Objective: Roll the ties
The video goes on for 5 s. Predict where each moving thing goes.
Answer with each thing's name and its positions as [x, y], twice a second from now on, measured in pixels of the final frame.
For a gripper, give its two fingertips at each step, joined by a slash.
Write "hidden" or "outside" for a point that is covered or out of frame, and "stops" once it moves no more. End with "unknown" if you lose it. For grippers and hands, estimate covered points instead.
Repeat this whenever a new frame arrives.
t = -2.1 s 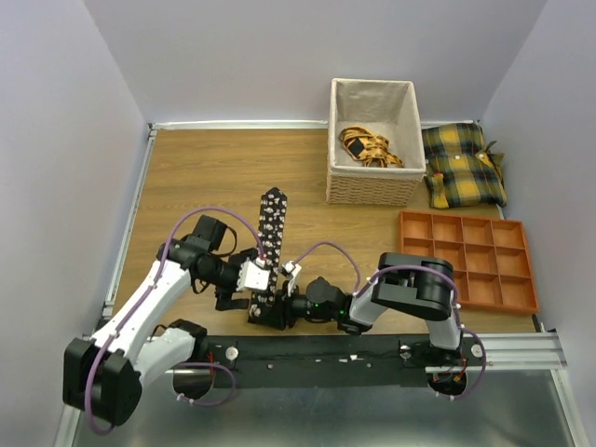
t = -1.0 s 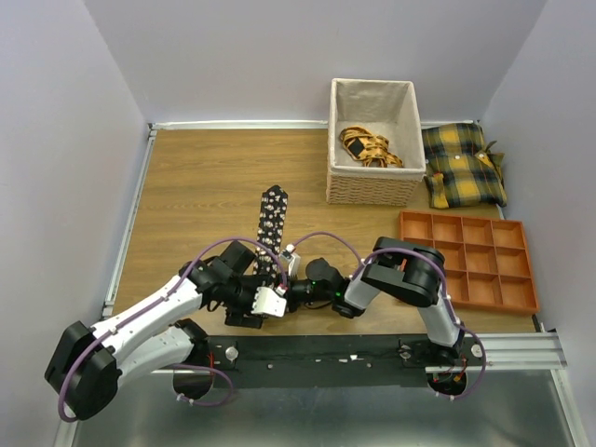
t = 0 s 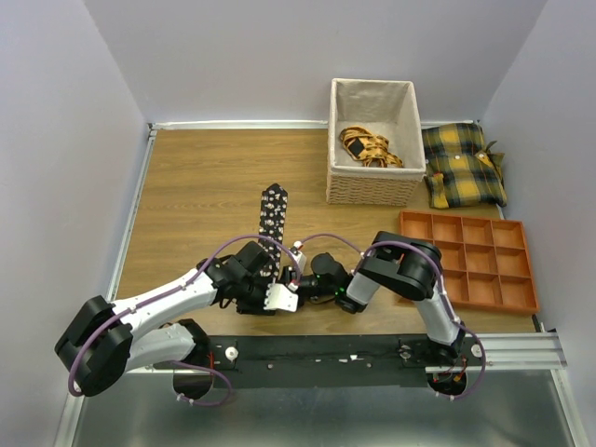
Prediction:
black floral tie: [271, 242] [272, 242] [273, 242] [274, 243] [275, 250] [275, 250] [276, 254] stops
robot's left gripper: [264, 299]/[261, 313] [267, 300]/[264, 313] [268, 300]/[265, 312] [268, 301]/[265, 312] [266, 304]/[263, 314] [266, 304]/[263, 313] [266, 309]/[263, 316] stops
robot's right gripper: [262, 306]/[265, 307] [264, 305]/[271, 307] [268, 303]/[278, 305] [277, 305]/[288, 306] [302, 325]/[309, 310] [288, 319]/[293, 310] [277, 318]/[287, 298] [282, 328]/[289, 306] [281, 329]/[288, 307] [273, 329]/[280, 308] [276, 322]/[283, 301]

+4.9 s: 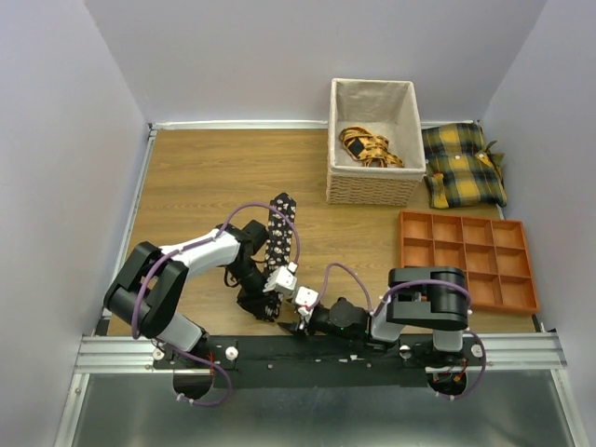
robot's left gripper: [267, 311]/[264, 318] [268, 309]/[265, 316] [268, 309]/[265, 316] [266, 308]/[264, 315] [264, 309]/[261, 315] [260, 311]/[258, 317] [263, 303]/[260, 322] [261, 295]/[261, 321] [263, 282]/[258, 310] [256, 265]/[252, 293] [264, 286]/[257, 317]
robot's right gripper: [277, 323]/[285, 302] [265, 319]/[272, 297] [268, 327]/[274, 305] [262, 315]/[268, 302] [258, 318]/[266, 301] [259, 311]/[261, 307] [259, 313]/[261, 309] [258, 315]/[260, 311] [260, 313]/[262, 310] [263, 312]/[266, 310] [270, 306]/[272, 306]

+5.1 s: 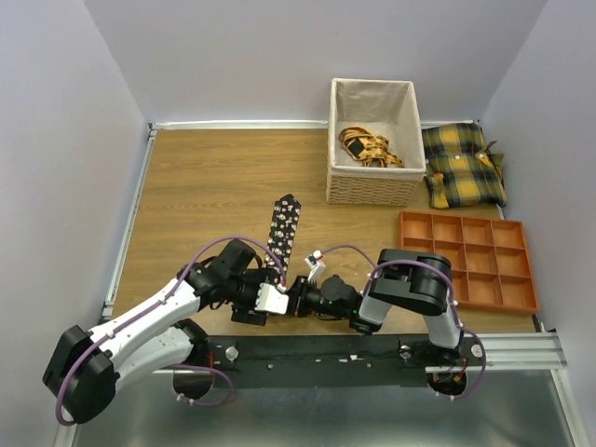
robot's left gripper: [267, 287]/[260, 317] [271, 293]/[265, 316] [270, 299]/[268, 310] [274, 300]/[271, 311] [275, 300]/[272, 311] [273, 302]/[269, 312] [271, 301]/[267, 309] [272, 302]/[268, 309] [271, 301]/[268, 309] [271, 301]/[267, 310] [268, 303]/[264, 312]
robot's right gripper: [269, 305]/[271, 305] [269, 303]/[270, 304] [267, 301]/[272, 305] [273, 303]/[281, 306] [280, 307]/[289, 309] [293, 314]/[300, 302] [285, 317]/[294, 298] [268, 322]/[281, 295] [265, 321]/[275, 295] [278, 313]/[288, 289] [276, 319]/[283, 293]

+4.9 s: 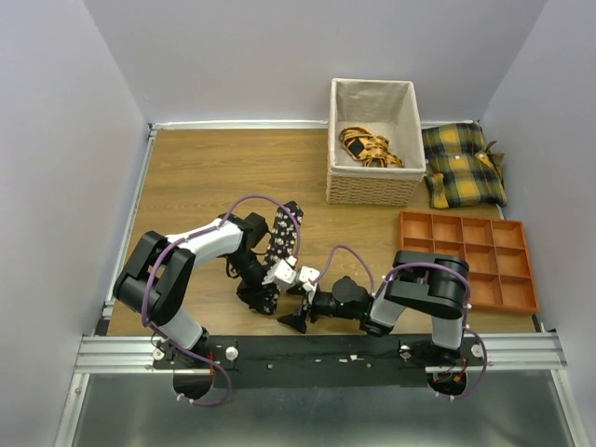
robot's left gripper: [268, 304]/[264, 312] [268, 303]/[263, 311] [271, 302]/[268, 310] [271, 302]/[268, 310] [271, 302]/[268, 310] [271, 298]/[268, 310] [271, 288]/[268, 311] [267, 282]/[261, 306] [264, 271]/[260, 298] [257, 275]/[254, 306] [261, 284]/[254, 312]
robot's right gripper: [276, 319]/[284, 294] [274, 312]/[286, 286] [263, 321]/[272, 292] [266, 319]/[279, 293] [266, 310]/[271, 299] [265, 309]/[270, 300] [262, 311]/[268, 304] [260, 313]/[265, 308] [261, 310]/[266, 307] [260, 307]/[264, 307] [260, 305]/[264, 308]

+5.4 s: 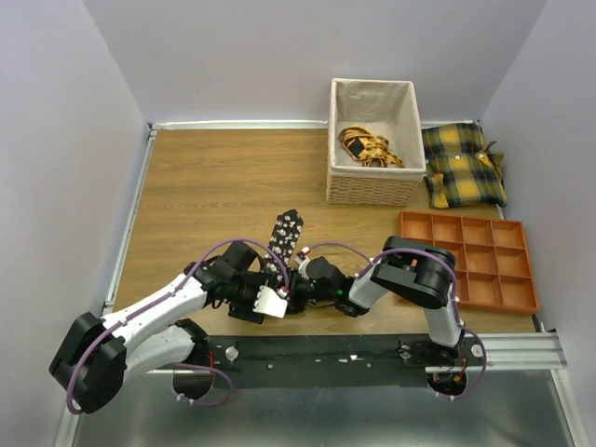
robot's left gripper: [263, 290]/[255, 314] [266, 291]/[258, 314] [265, 296]/[261, 305] [271, 297]/[267, 306] stops
robot's right gripper: [261, 305]/[264, 309] [261, 304]/[265, 308] [263, 302]/[268, 305] [271, 302]/[280, 306] [280, 305]/[290, 308] [291, 303]/[291, 303] [284, 307]/[284, 307] [276, 306]/[276, 306] [269, 306]/[269, 306] [276, 302]/[281, 304] [295, 300]/[304, 295]

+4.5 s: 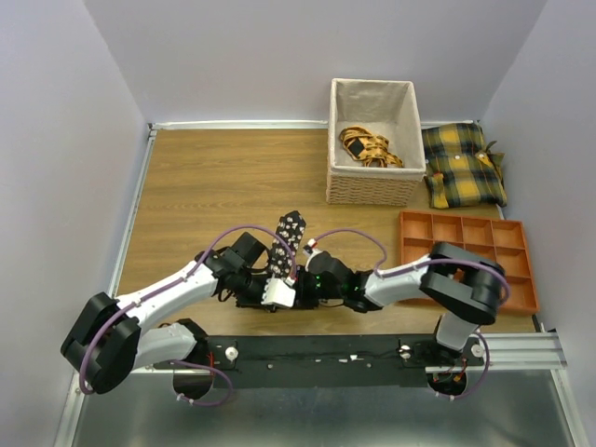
black floral tie: [284, 255] [283, 260] [283, 264] [283, 264] [283, 264] [283, 265] [282, 266] [280, 269] [277, 271] [276, 275] [276, 279]
robot's left gripper: [266, 299]/[264, 309] [269, 298]/[266, 307] [268, 301]/[265, 309] [268, 301]/[265, 309] [268, 302]/[265, 309] [268, 302]/[265, 309] [266, 302]/[263, 308] [264, 297]/[262, 311] [259, 308]/[259, 309] [259, 303]/[257, 315] [258, 298]/[255, 317]
robot's right gripper: [275, 303]/[280, 304] [293, 299]/[302, 295] [277, 311]/[284, 293] [263, 314]/[272, 291] [261, 314]/[273, 292] [262, 309]/[270, 292] [261, 308]/[267, 296] [261, 311]/[267, 300] [260, 311]/[266, 301] [258, 315]/[264, 306] [257, 318]/[262, 310]

